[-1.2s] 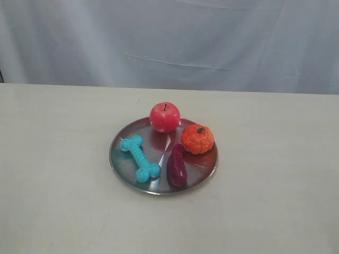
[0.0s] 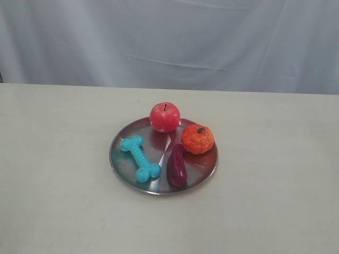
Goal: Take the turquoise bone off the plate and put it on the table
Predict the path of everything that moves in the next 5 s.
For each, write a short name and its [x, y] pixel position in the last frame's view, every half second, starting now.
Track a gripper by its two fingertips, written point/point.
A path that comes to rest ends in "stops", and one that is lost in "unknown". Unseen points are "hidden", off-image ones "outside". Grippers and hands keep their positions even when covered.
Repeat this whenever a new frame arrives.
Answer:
turquoise toy bone: [140, 159] [140, 159] [140, 159] [140, 159] [140, 159] [140, 159] [139, 151] [166, 98] [295, 35] [279, 113] [245, 164]
black robot gripper: outside outside outside [129, 157]/[149, 148] [130, 160]/[150, 152] [132, 163]/[148, 156] [133, 157]/[144, 151] [159, 103]/[172, 98] [287, 40]/[303, 34] [277, 116]/[292, 112] [248, 166]/[262, 164]

